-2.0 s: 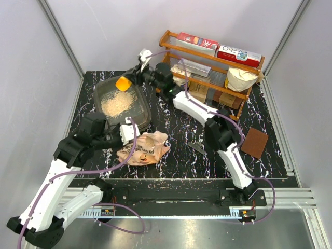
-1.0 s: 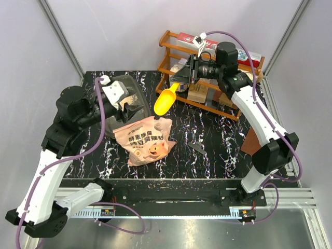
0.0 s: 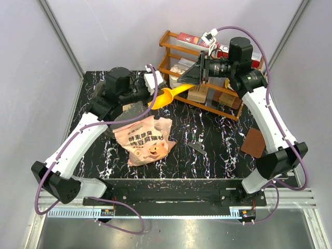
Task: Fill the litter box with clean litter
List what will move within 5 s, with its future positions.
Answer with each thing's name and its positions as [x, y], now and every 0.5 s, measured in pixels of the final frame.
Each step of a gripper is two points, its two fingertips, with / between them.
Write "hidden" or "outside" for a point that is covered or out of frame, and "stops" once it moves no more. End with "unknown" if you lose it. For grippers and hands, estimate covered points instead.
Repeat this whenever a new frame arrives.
yellow plastic scoop: [170, 96] [170, 97] [170, 96] [171, 94] [173, 104] [165, 117] [167, 113] [181, 109] [181, 115] [182, 116] [181, 119]
pink cat litter bag: [145, 141] [145, 141] [145, 141] [145, 141] [145, 141] [146, 141] [152, 138] [161, 130] [162, 130] stops
robot's left gripper: [163, 91]/[163, 91] [164, 93]/[164, 93] [163, 91]/[163, 91] [153, 89]/[158, 100] [137, 107]/[144, 122] [140, 127]/[140, 127] [152, 124]/[152, 124] [157, 115]/[157, 115] [158, 114]/[158, 114] stops
robot's right gripper: [177, 80]/[179, 78] [179, 86]/[181, 83] [178, 88]/[180, 86] [182, 86]/[184, 84] [182, 94]/[183, 93] [169, 107]/[170, 105] [170, 105]/[172, 102] [185, 101]/[187, 98] [183, 107]/[185, 105] [186, 107]/[189, 107] [184, 115]/[187, 115]

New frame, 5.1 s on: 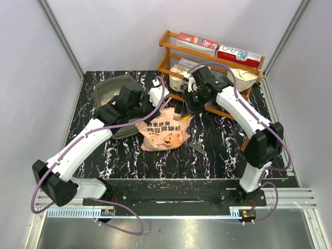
yellow plastic scoop: [181, 120] [177, 123] [176, 122] [178, 117] [177, 119] [175, 119] [171, 114] [170, 106] [160, 92] [142, 91] [137, 90]
pink cat litter bag: [164, 129] [162, 131] [159, 133] [156, 135] [153, 136] [151, 136] [145, 137] [137, 140] [137, 142] [140, 148] [145, 157]
robot's left gripper: [160, 113]/[160, 113] [159, 113]/[159, 113] [153, 119]/[153, 119] [149, 123]/[149, 123] [146, 123]/[146, 123] [144, 122]/[144, 122] [134, 124]/[134, 124] [128, 126]/[128, 126] [129, 132]/[129, 132] [135, 140]/[135, 140] [138, 144]/[138, 144]
robot's right gripper: [183, 117]/[187, 117] [177, 121]/[180, 121] [181, 115]/[183, 116] [186, 108]/[187, 110] [186, 113]/[186, 115] [185, 113]/[185, 115] [183, 105]/[183, 107] [183, 99]/[183, 102] [173, 86]/[173, 88] [149, 84]/[151, 85] [144, 84]/[146, 83]

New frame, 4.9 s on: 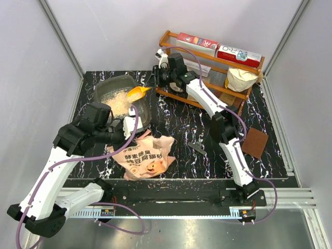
yellow plastic scoop: [139, 92] [132, 85] [132, 95] [135, 102] [157, 92] [180, 91] [197, 113] [213, 136] [215, 138] stops
pink cat litter bag: [144, 157] [146, 159] [146, 158] [146, 157] [146, 154] [147, 150] [149, 147] [151, 143] stops
robot's left gripper: [137, 143]/[137, 143] [138, 144]/[138, 144] [137, 143]/[137, 143] [138, 142]/[138, 142] [138, 139]/[138, 139] [142, 130]/[142, 130] [146, 125]/[146, 125] [146, 125]/[146, 125] [147, 126]/[147, 126] [146, 127]/[146, 127] [140, 115]/[145, 125]
robot's right gripper: [146, 86]/[148, 86] [137, 83]/[139, 81] [136, 93]/[138, 91] [137, 103]/[139, 100] [144, 94]/[145, 90] [189, 97]/[191, 93] [210, 134]/[210, 130] [220, 146]/[219, 137] [232, 170]/[229, 155] [202, 141]/[207, 131] [184, 132]/[188, 123]

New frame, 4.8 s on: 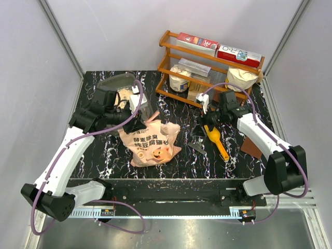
pink cat litter bag: [151, 143] [152, 143] [152, 143] [153, 141] [157, 139] [161, 137] stops
robot's left gripper: [145, 124]/[146, 126] [115, 115]/[127, 129] [124, 125]/[132, 135] [135, 128]/[137, 130] [142, 129]/[142, 129] [150, 127]/[150, 127] [150, 126]/[150, 126] [148, 126]/[148, 126] [148, 126]/[148, 126] [142, 111]/[145, 116] [150, 88]/[154, 92]
robot's right gripper: [190, 134]/[195, 126] [174, 133]/[175, 123] [166, 123]/[169, 113] [170, 127]/[170, 127] [175, 123]/[175, 123] [179, 117]/[180, 116] [193, 122]/[198, 113] [183, 128]/[185, 120] [180, 129]/[181, 124] [179, 124]/[179, 124] [179, 124]/[179, 124]

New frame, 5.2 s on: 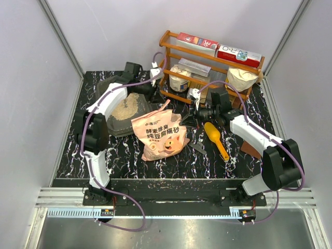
robot's left gripper: [163, 98]/[165, 102] [177, 119]/[177, 122] [178, 117]/[178, 119] [178, 117]/[178, 119] [175, 116]/[175, 118] [175, 114]/[175, 115] [172, 112]/[173, 113] [170, 110]/[170, 111] [153, 104]/[154, 105] [122, 125]/[127, 130] [139, 131]/[144, 138]
robot's right gripper: [179, 124]/[179, 123] [179, 122]/[179, 122] [181, 122]/[182, 119] [179, 123]/[181, 117] [175, 123]/[176, 117] [176, 124]/[177, 117] [175, 123]/[174, 117] [175, 124]/[174, 119] [174, 123]/[174, 123] stops

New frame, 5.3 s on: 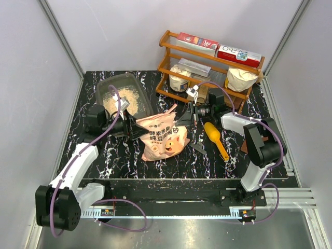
robot's left gripper: [144, 124]/[149, 130] [146, 123]/[149, 126] [144, 123]/[147, 126] [148, 129]/[148, 130] [145, 129]/[145, 129] [146, 133]/[146, 133] [143, 130]/[143, 130] [131, 138]/[132, 138] [149, 121]/[152, 136] [160, 123]/[160, 135] [162, 131]/[162, 135]

